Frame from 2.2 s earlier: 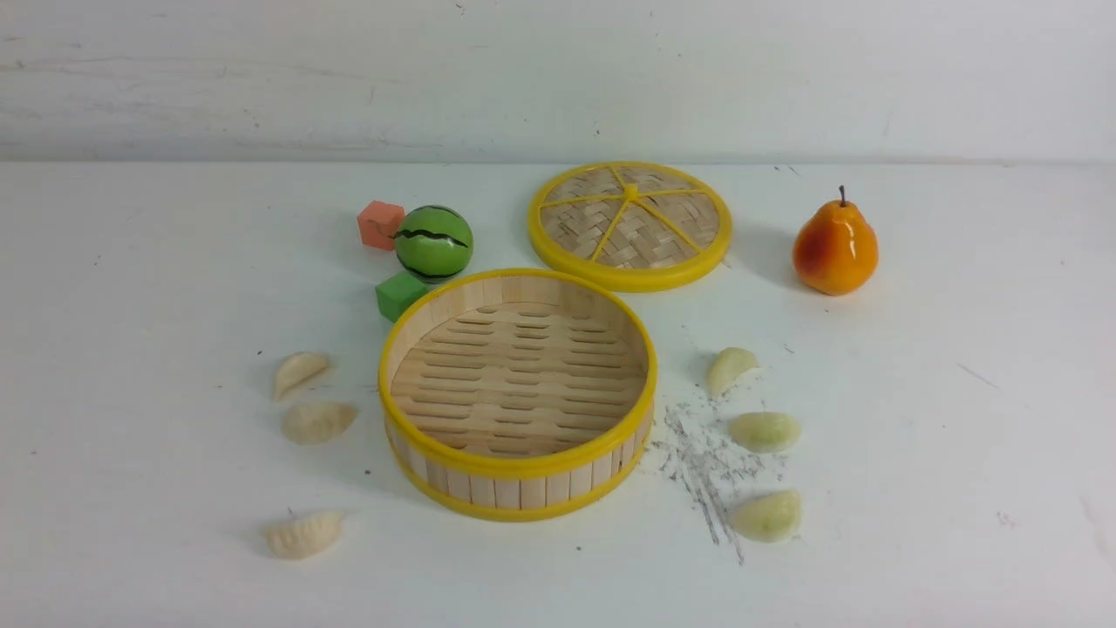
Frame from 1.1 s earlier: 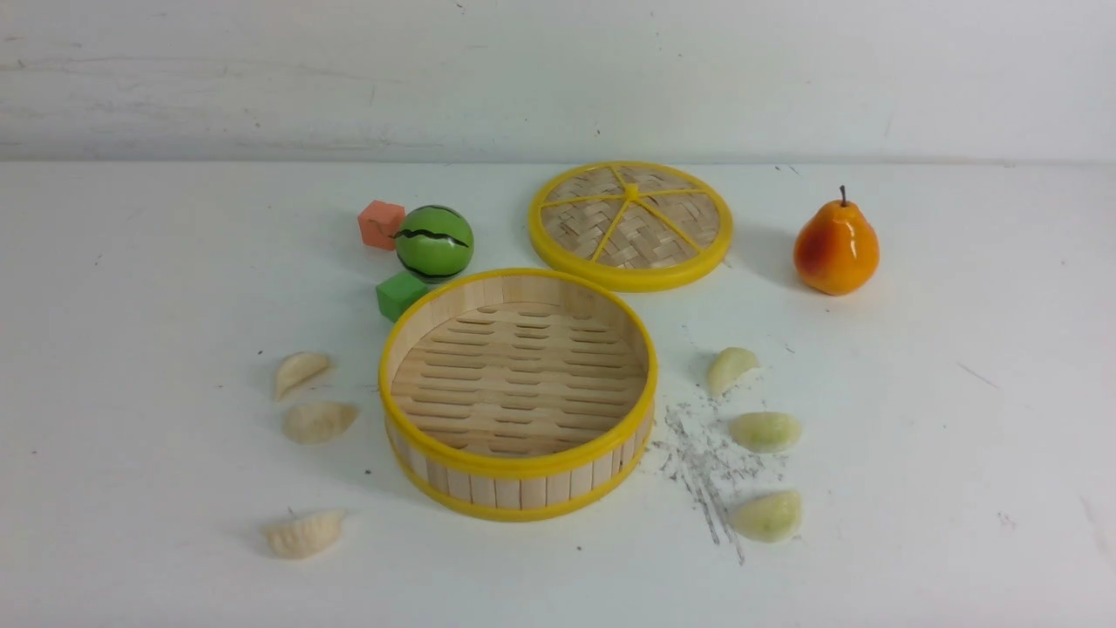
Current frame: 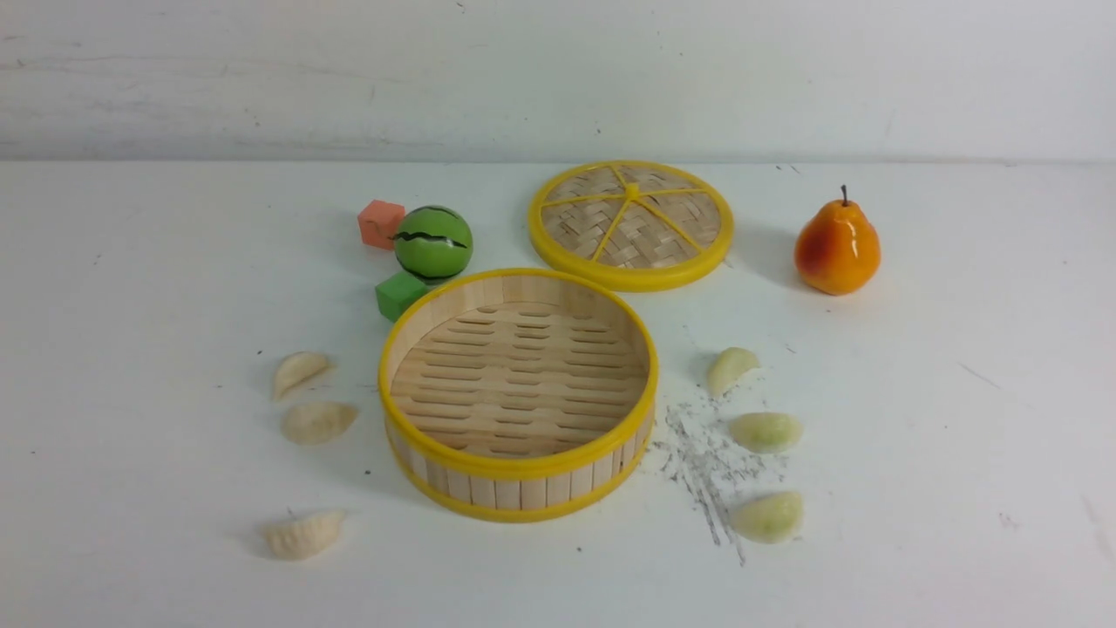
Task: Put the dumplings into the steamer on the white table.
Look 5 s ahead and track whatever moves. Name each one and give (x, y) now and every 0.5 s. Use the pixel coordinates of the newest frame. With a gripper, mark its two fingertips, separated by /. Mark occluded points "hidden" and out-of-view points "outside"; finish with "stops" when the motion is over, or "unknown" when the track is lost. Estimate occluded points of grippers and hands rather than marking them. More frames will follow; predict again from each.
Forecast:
white dumpling: (302, 372) (302, 372) (302, 372) (301, 372) (319, 355) (429, 266) (460, 281) (471, 322) (481, 363) stops
white dumpling: (303, 534) (303, 534) (303, 534) (303, 534) (303, 534) (303, 534) (303, 534) (303, 534) (303, 534) (323, 515) (427, 417)
robot's left gripper: outside outside (216, 391)/(216, 391) (264, 321)/(306, 335) (289, 371)/(312, 384) (389, 240)/(417, 239) (464, 353)/(501, 358) (340, 339)/(395, 354) (315, 473)/(353, 493) (306, 526)/(329, 544) (482, 348)/(507, 349)

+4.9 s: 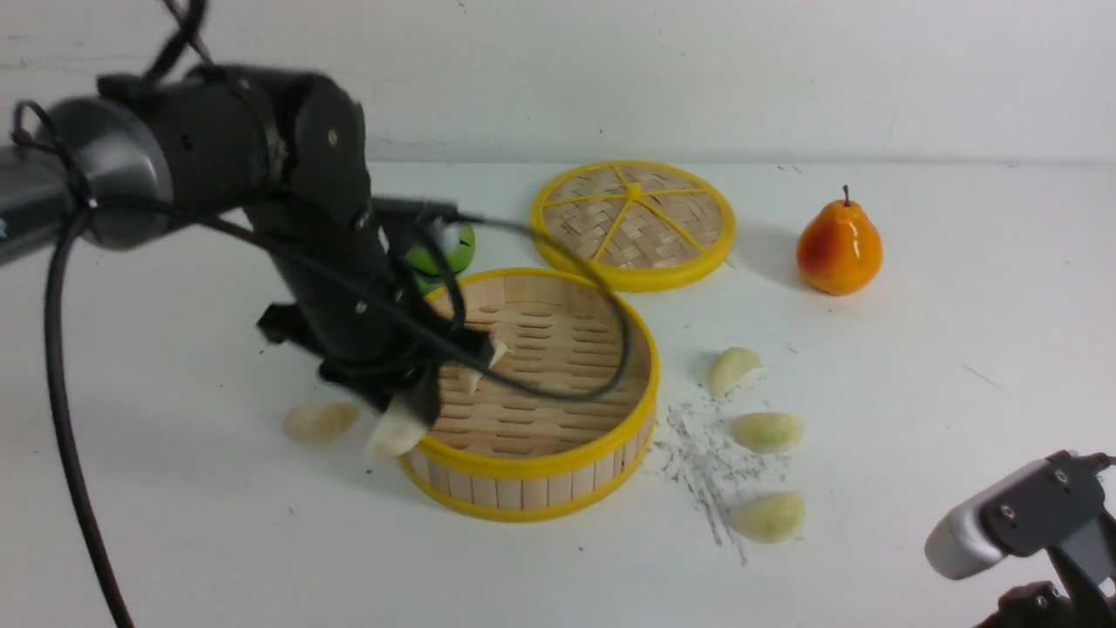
white dumpling: (399, 427) (535, 377) stops
white dumpling: (319, 420) (319, 420) (319, 420) (319, 420) (319, 420) (312, 420) (306, 420) (298, 420) (291, 418) (322, 392) (497, 308)
robot's left gripper: (403, 417)/(429, 421) (540, 362)/(562, 360) (524, 362)/(568, 361) (338, 243)/(390, 251) (260, 380)/(306, 359) (306, 436)/(354, 408) (287, 427)/(333, 416) (260, 430)/(323, 416) (264, 429)/(311, 418) (270, 410)/(301, 404) (515, 304)/(545, 308)

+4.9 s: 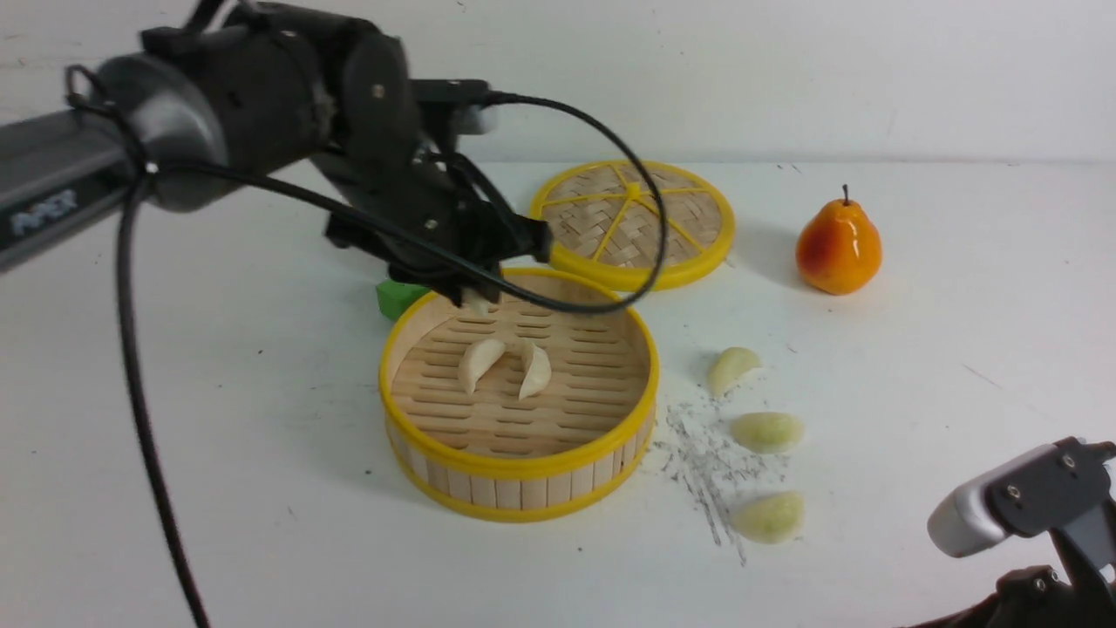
white dumpling: (474, 293) (589, 368) stops
pale green dumpling: (767, 515) (767, 515) (767, 515) (767, 515) (768, 523) (772, 554) (776, 583) (780, 597) (788, 604) (793, 594) (799, 522)
robot's left gripper: (461, 288)/(492, 290) (580, 363)/(615, 371) (543, 200)/(596, 210) (373, 88)/(392, 91) (105, 278)/(129, 286) outside outside/(17, 576) outside/(25, 568) stops
robot's right gripper: outside outside outside (764, 476)/(832, 498) (740, 484)/(790, 502) (738, 523)/(758, 519) (718, 561)/(763, 540) (743, 573)/(772, 558) (765, 595)/(817, 581) (774, 591)/(799, 584) (784, 515)/(808, 506)

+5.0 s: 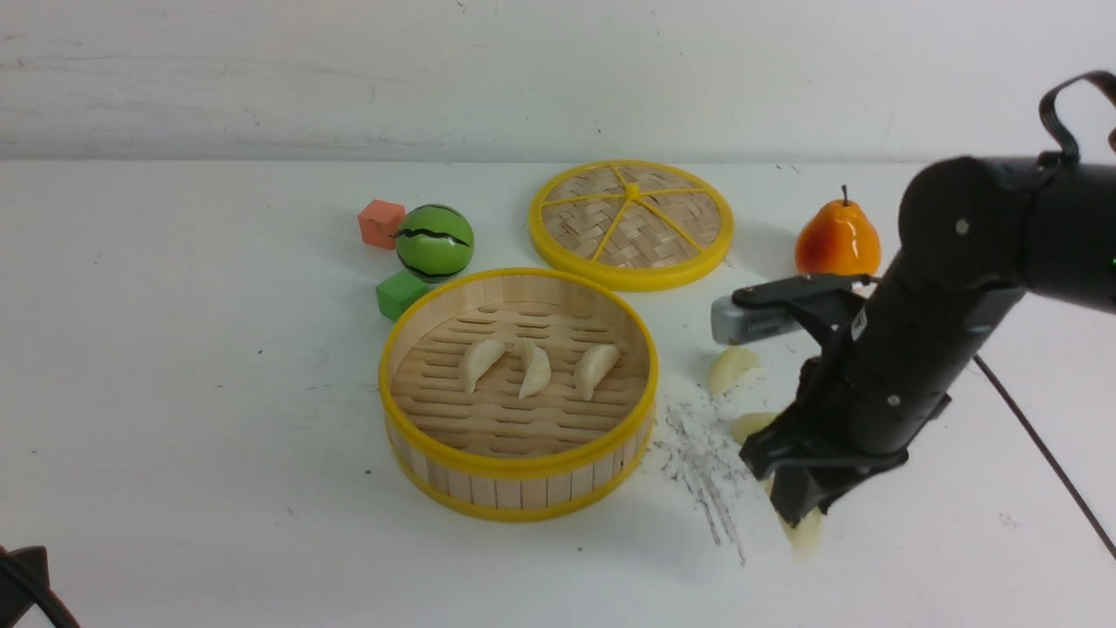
pale green dumpling: (799, 522) (542, 386) (492, 427) stops
pale green dumpling: (765, 429) (765, 429) (765, 429) (765, 429) (770, 434) (725, 434) (647, 431) (569, 429) (537, 427) stops
robot's left gripper: outside/(30, 569) (4, 544)/(40, 545) outside/(35, 552) outside/(34, 559) (2, 542)/(43, 544) (2, 542)/(43, 544) (2, 543)/(44, 545) outside/(37, 555) outside/(40, 544) outside/(36, 543) outside/(33, 543)
robot's right gripper: (784, 515)/(808, 506) (532, 360)/(555, 355) (474, 410)/(503, 405) (638, 273)/(679, 249) (759, 438)/(778, 404) (758, 414)/(775, 397) (532, 383)/(560, 381) (501, 415)/(554, 413) (702, 275)/(764, 280) (691, 347)/(745, 357) (727, 381)/(755, 377)

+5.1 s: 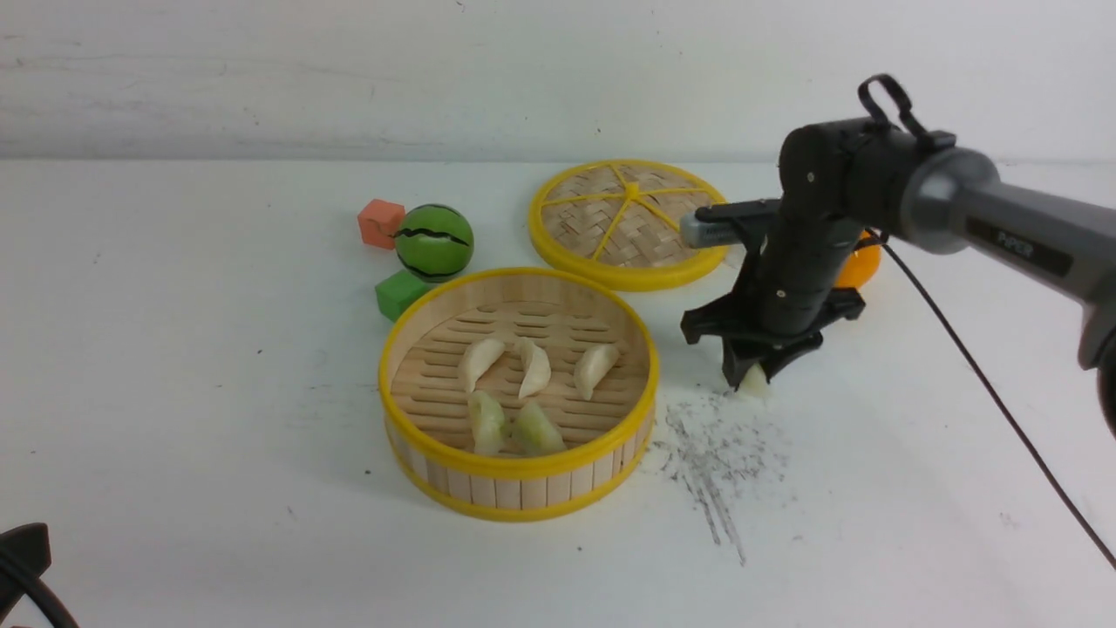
pale green dumpling: (752, 373) (600, 377) (584, 423) stops
robot's left gripper: outside/(33, 544) outside/(34, 543) outside/(34, 552) outside/(33, 558) outside/(34, 559) outside/(34, 559) outside/(34, 561) outside/(34, 562) outside/(34, 562) outside/(34, 562) outside/(39, 579)
robot's right gripper: (731, 376)/(759, 371) (576, 368)/(603, 360) (552, 429)/(597, 416) (696, 209)/(730, 191) (948, 276)/(948, 276) (958, 546)/(960, 545) outside outside outside outside outside

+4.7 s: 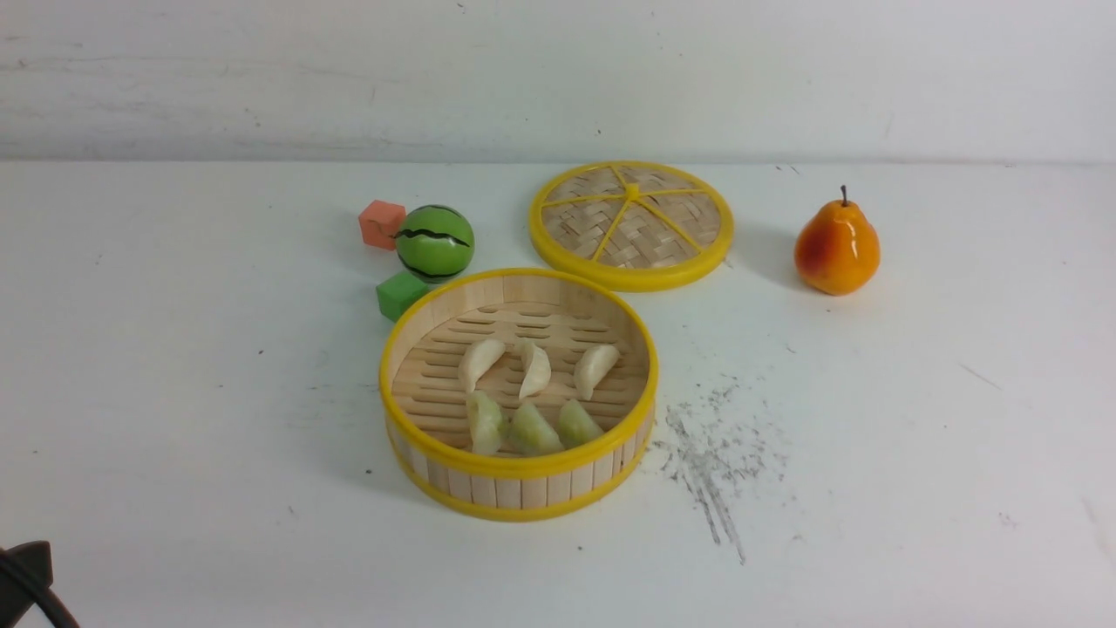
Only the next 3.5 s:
robot's left gripper: outside/(34, 562) outside/(25, 607) outside outside stops

